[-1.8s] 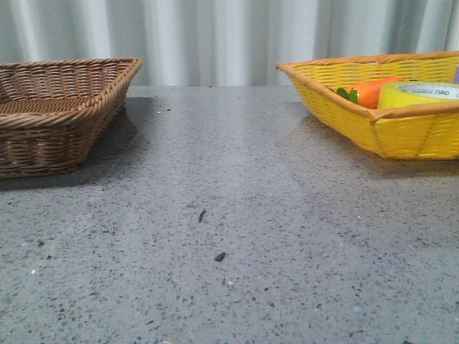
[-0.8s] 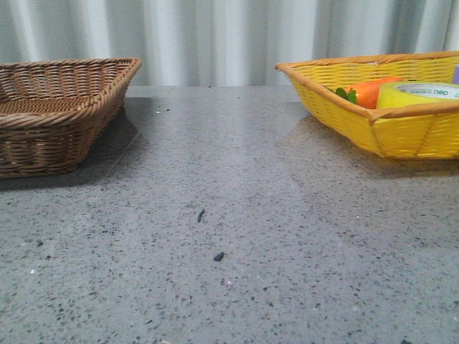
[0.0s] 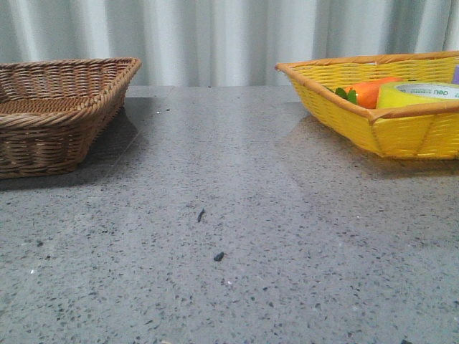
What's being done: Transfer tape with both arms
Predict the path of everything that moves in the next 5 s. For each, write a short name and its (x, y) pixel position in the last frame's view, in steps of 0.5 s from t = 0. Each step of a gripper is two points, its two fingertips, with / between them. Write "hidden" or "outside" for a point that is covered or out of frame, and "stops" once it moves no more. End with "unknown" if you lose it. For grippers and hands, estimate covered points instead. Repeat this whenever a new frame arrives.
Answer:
yellow tape roll: (422, 109) (422, 109) (422, 109) (422, 109) (422, 109) (425, 109) (427, 108) hidden hidden (227, 118) (227, 118)
right gripper: outside outside outside outside outside outside (379, 101)/(403, 98) outside outside (172, 27)/(225, 33) outside

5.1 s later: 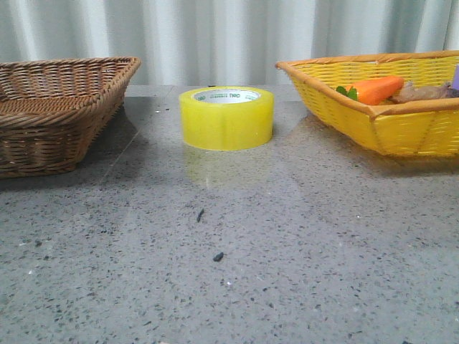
yellow tape roll: (227, 118) (227, 118) (227, 118) (227, 118) (237, 97) hidden (20, 23) (13, 110) stops
left gripper: outside (180, 20)/(216, 6) (182, 79)/(234, 76) (182, 110)/(227, 104) (196, 87)/(216, 85) outside outside (0, 37)/(6, 36) outside outside outside

